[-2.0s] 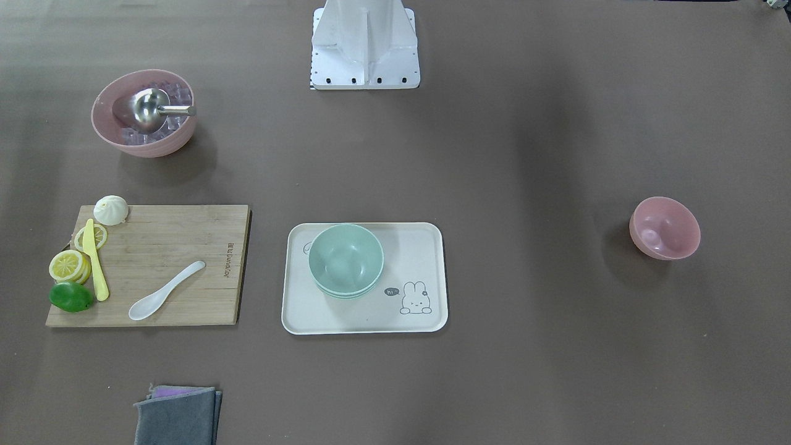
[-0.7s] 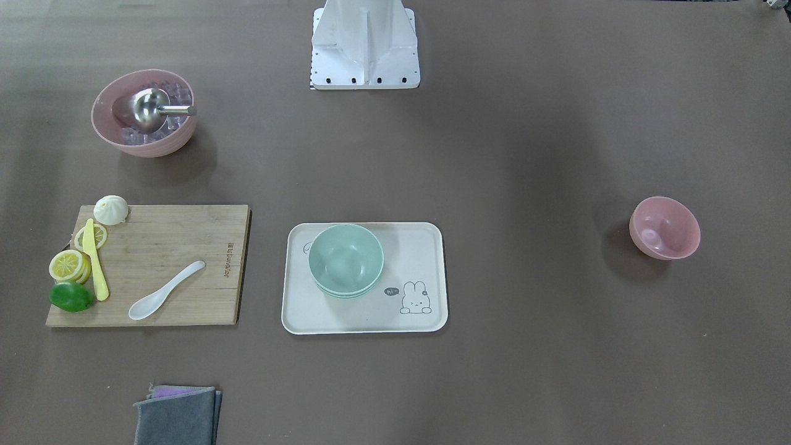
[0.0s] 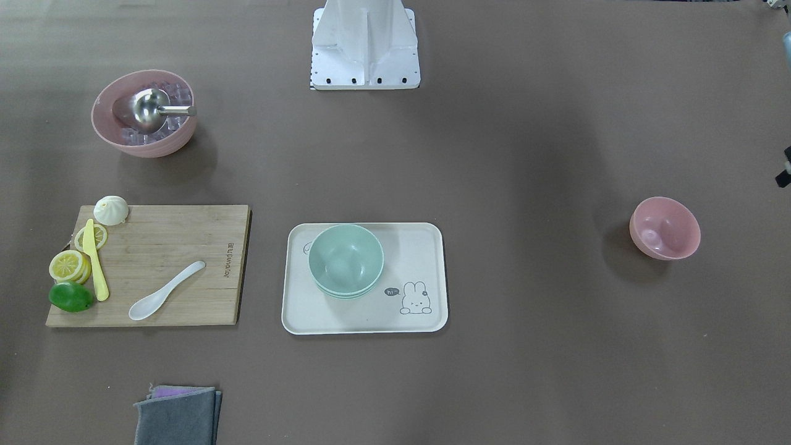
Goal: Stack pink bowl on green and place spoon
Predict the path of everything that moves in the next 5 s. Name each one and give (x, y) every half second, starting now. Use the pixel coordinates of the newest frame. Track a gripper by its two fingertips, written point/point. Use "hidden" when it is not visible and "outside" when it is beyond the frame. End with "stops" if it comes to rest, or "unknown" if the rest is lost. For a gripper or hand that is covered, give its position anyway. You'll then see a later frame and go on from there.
small pink bowl: (665, 229) (665, 229) (665, 229) (665, 229) (654, 226) (633, 221) (554, 199) (489, 206) (429, 222) (368, 237) (351, 245)
robot's left gripper: outside/(776, 185) (754, 218)/(711, 212) (722, 240)/(683, 235) (697, 242)/(677, 240) (683, 241)/(680, 241) (665, 232)/(664, 232) (607, 204)/(605, 204) (459, 193)/(457, 193) (399, 225)/(397, 225) (387, 244)/(385, 244) (380, 250)/(378, 250)
robot's right gripper: outside outside (0, 194)/outside (1, 194)/outside (1, 194)/outside (3, 194)/outside (9, 193)/outside (13, 194)/outside stops

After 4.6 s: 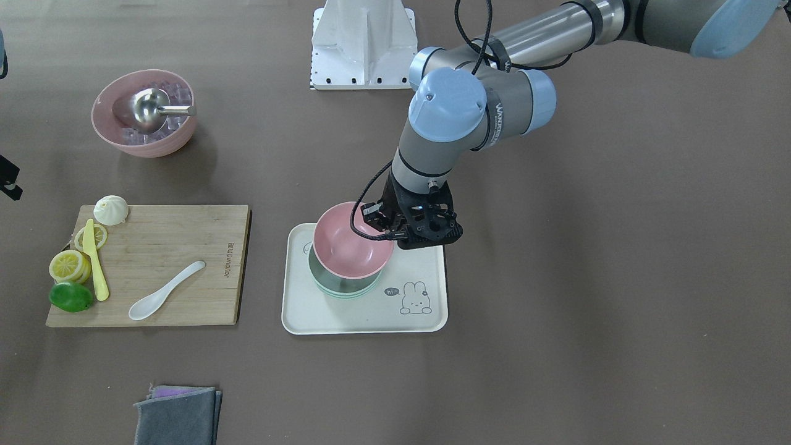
robot's left gripper: (385, 244)/(382, 245) (380, 253)/(378, 253) (376, 254)/(374, 254) (376, 256)/(374, 256) (377, 257)/(374, 257) (372, 256)/(369, 256) (391, 250)/(353, 253) (495, 215)/(447, 215) (697, 191)/(640, 184) outside outside
robot's right gripper: (18, 195)/outside (18, 196)/outside (18, 196)/outside (18, 196)/outside (19, 196)/outside (19, 196)/outside (21, 198)/outside (35, 205)/outside (60, 213)/(5, 216) (109, 227)/(54, 223) (152, 258)/(110, 237)

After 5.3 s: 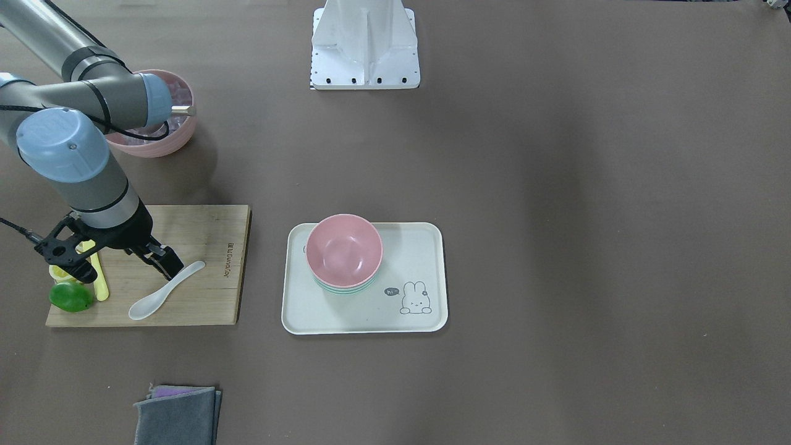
white ceramic spoon: (163, 293) (162, 294) (162, 295) (161, 295) (161, 294) (161, 296) (194, 287) (250, 269) (305, 251) (335, 244) (342, 244)
robot's right gripper: (171, 277)/(134, 253) (189, 282)/(166, 264) (188, 279)/(176, 269) (194, 283)/(178, 271) (195, 284)/(176, 269) (193, 284)/(178, 273) (192, 282)/(186, 277) (227, 271)/(218, 268) (306, 233)/(296, 234) (341, 219)/(331, 221) (353, 216)/(320, 225)

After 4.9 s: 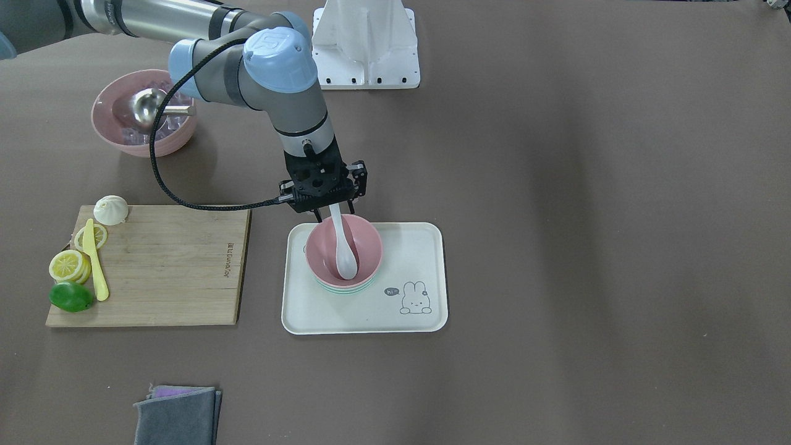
robot's right gripper: (351, 217)/(323, 224) (342, 225)/(292, 236) (231, 264)/(174, 270) (83, 272)/(19, 280) outside outside outside outside stops

